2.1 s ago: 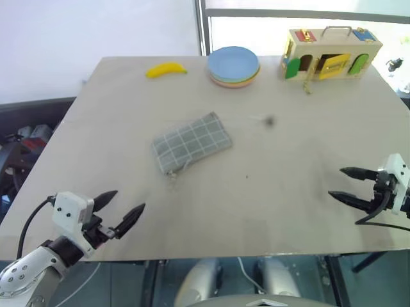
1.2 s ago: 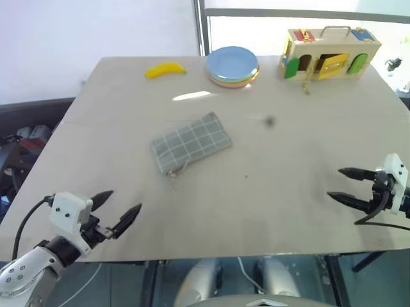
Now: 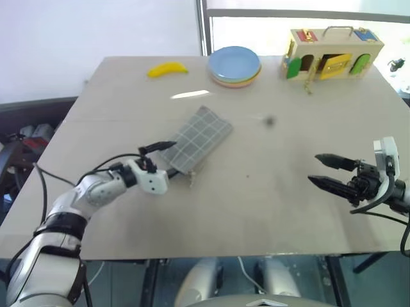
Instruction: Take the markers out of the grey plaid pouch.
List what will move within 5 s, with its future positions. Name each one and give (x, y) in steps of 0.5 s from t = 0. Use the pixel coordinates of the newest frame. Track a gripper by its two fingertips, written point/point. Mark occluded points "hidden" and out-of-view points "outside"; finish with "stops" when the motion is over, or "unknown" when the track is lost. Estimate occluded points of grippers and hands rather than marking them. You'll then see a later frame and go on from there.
grey plaid pouch: (195, 140) (200, 134) (205, 128) (211, 121) (214, 124) (218, 127) (222, 128) (235, 128) (235, 125) (224, 120) (219, 122)
left gripper: (177, 143)/(185, 166) (192, 140)/(196, 155) (207, 137)/(208, 143) (220, 123)/(222, 129) (224, 129)/(226, 135) (229, 134)/(230, 140) (233, 131)/(235, 136) (235, 122)/(237, 126) (233, 123)/(238, 130) (229, 132)/(240, 146) (220, 130)/(228, 141)
right gripper: (315, 156)/(307, 177) (302, 153)/(293, 174) (283, 147)/(271, 164) (257, 125)/(238, 127) (239, 119)/(236, 118) (238, 119)/(236, 119) (248, 115)/(245, 115) (268, 108)/(265, 109) (266, 101)/(263, 102) (246, 92)/(243, 93) (233, 99)/(231, 100)

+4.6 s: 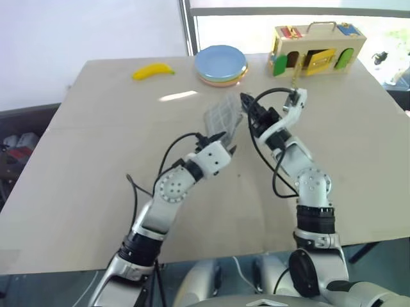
grey plaid pouch: (223, 119) (218, 122) (212, 125) (218, 128) (235, 131) (252, 139) (257, 150) (257, 157) (258, 161) (259, 159) (261, 154)
left gripper: (226, 131)/(236, 145) (218, 130)/(226, 139) (210, 129)/(215, 134) (215, 133)/(218, 136) (225, 137)/(226, 141) (229, 141)/(228, 145) (231, 149)/(230, 152) (235, 157)/(234, 160) (235, 160)/(233, 163) stops
right gripper: (243, 93)/(240, 93) (231, 100)/(229, 101) (220, 108)/(217, 109) (232, 106)/(229, 107) (268, 96)/(265, 97) (299, 92)/(296, 95) (296, 100)/(288, 110) (281, 125)/(275, 135) (271, 147)/(268, 152) (262, 150)/(260, 154) (250, 146)/(249, 155)

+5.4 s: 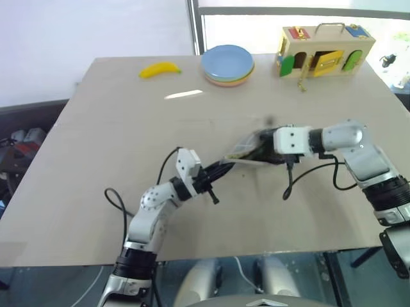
grey plaid pouch: (261, 150) (260, 149) (261, 149) (265, 152) (272, 156) (272, 163) (265, 170) (260, 173) stops
left gripper: (234, 162)/(234, 164) (235, 160)/(235, 163) (235, 159)/(235, 162) (236, 160)/(237, 163) (245, 163)/(246, 167) (246, 168)/(247, 172) (239, 172)/(240, 175) stops
right gripper: (252, 138)/(245, 157) (266, 138)/(257, 152) (267, 144)/(258, 152) (260, 150)/(256, 158) (265, 148)/(265, 163) (263, 157)/(269, 170) (251, 167)/(261, 177) (249, 171)/(258, 181) (246, 172)/(254, 181) (245, 173)/(250, 180) (246, 173)/(249, 178)

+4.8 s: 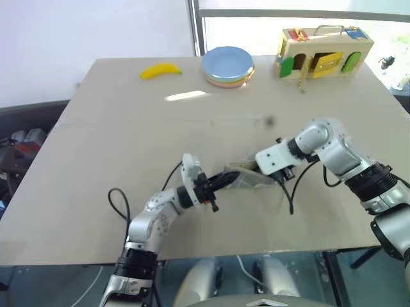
grey plaid pouch: (258, 173) (258, 172) (260, 170) (260, 169) (257, 167) (255, 164) (256, 166) (256, 167) (259, 164) (259, 159) (259, 159)
green highlighter: hidden hidden hidden hidden hidden hidden hidden hidden (271, 163) (273, 163) (272, 152)
right gripper: (245, 174)/(248, 179) (247, 172)/(250, 177) (252, 168)/(258, 176) (253, 165)/(259, 174) (245, 165)/(252, 174) (240, 164)/(248, 174) (242, 166)/(247, 173) (243, 167)/(246, 172) (256, 161)/(257, 166) (266, 158)/(266, 164) (269, 147)/(268, 155)

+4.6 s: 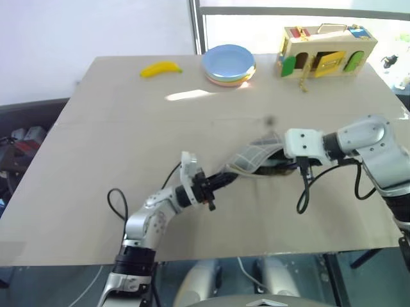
grey plaid pouch: (259, 158) (259, 159) (260, 161) (263, 164) (267, 169) (263, 175) (261, 178) (258, 182) (255, 182) stops
green highlighter: (274, 163) (272, 149) (270, 136) (307, 115) (335, 162) (331, 165) (334, 166) (334, 166) hidden hidden hidden
left gripper: (238, 172)/(238, 175) (237, 169)/(237, 172) (236, 166)/(236, 169) (237, 167)/(237, 170) (234, 172)/(234, 175) (232, 178)/(231, 181) (232, 181)/(232, 184) (233, 185)/(232, 188) stops
right gripper: (267, 157)/(268, 164) (269, 144)/(269, 153) (271, 131)/(270, 142) (311, 110)/(307, 122) (331, 149)/(327, 159) (321, 129)/(313, 148) (283, 155)/(281, 163) (265, 172)/(266, 177) (243, 181)/(249, 187) (240, 184)/(257, 191) (239, 183)/(251, 189)

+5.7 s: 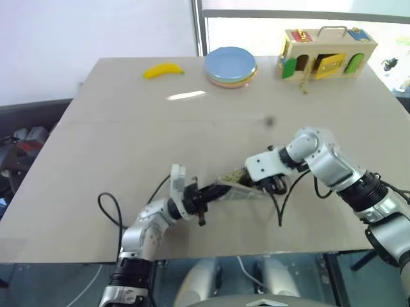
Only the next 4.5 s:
grey plaid pouch: (251, 183) (253, 181) (257, 181) (260, 183) (259, 183) (259, 181) (259, 181) (258, 180) (258, 168) (255, 157)
black marker with red cap: hidden (259, 177) (264, 179) (264, 185) (263, 185) (266, 182) (269, 188) (273, 194) (266, 139) (278, 81)
left gripper: (231, 185)/(231, 188) (230, 181)/(230, 185) (232, 181)/(232, 184) (234, 184)/(234, 187) (234, 186)/(234, 190) (234, 187)/(234, 191) (232, 186)/(232, 189) (230, 184)/(231, 188) (227, 174)/(228, 178) (224, 165)/(224, 169)
right gripper: (238, 182)/(242, 186) (246, 173)/(248, 178) (250, 174)/(253, 181) (249, 181)/(255, 189) (245, 183)/(250, 189) (250, 180)/(251, 184) (260, 184)/(259, 191) (270, 188)/(267, 198) (268, 141)/(268, 154) (275, 91)/(276, 101)

